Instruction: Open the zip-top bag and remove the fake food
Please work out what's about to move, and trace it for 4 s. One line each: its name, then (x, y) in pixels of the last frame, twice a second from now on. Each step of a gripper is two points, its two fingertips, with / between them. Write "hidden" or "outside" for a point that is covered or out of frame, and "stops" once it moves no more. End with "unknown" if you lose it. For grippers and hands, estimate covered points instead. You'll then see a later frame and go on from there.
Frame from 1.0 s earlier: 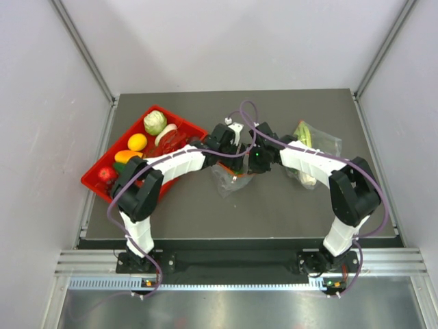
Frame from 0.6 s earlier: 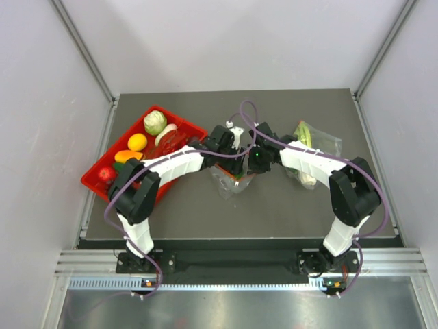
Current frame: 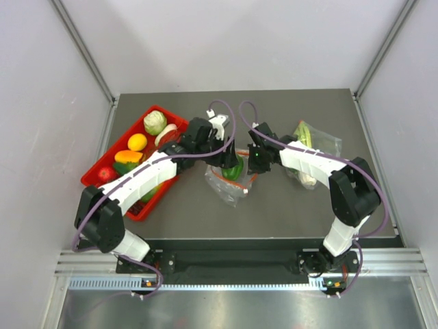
green bell pepper: (232, 168) (225, 146) (154, 126) (141, 137) (144, 139) (148, 139) (151, 136) stops
clear zip-top bag with orange zipper: (231, 175) (231, 175) (231, 173) (231, 173) (231, 173) (232, 173) (234, 171) (238, 169) (253, 173)
robot's left gripper: (224, 159)/(238, 163) (215, 140)/(227, 139) (142, 123)/(155, 116) (127, 136)/(141, 128) (131, 140)/(144, 132) (135, 140)/(152, 130) (132, 133)/(152, 125) (124, 142)/(146, 133) (118, 149)/(141, 139)
robot's right gripper: (249, 173)/(249, 173) (250, 174)/(250, 174) (250, 174)/(250, 174) (250, 174)/(250, 174) (250, 174)/(250, 174) (249, 173)/(249, 173) (243, 167)/(256, 167) (246, 154)/(270, 153) (279, 136)/(306, 138)

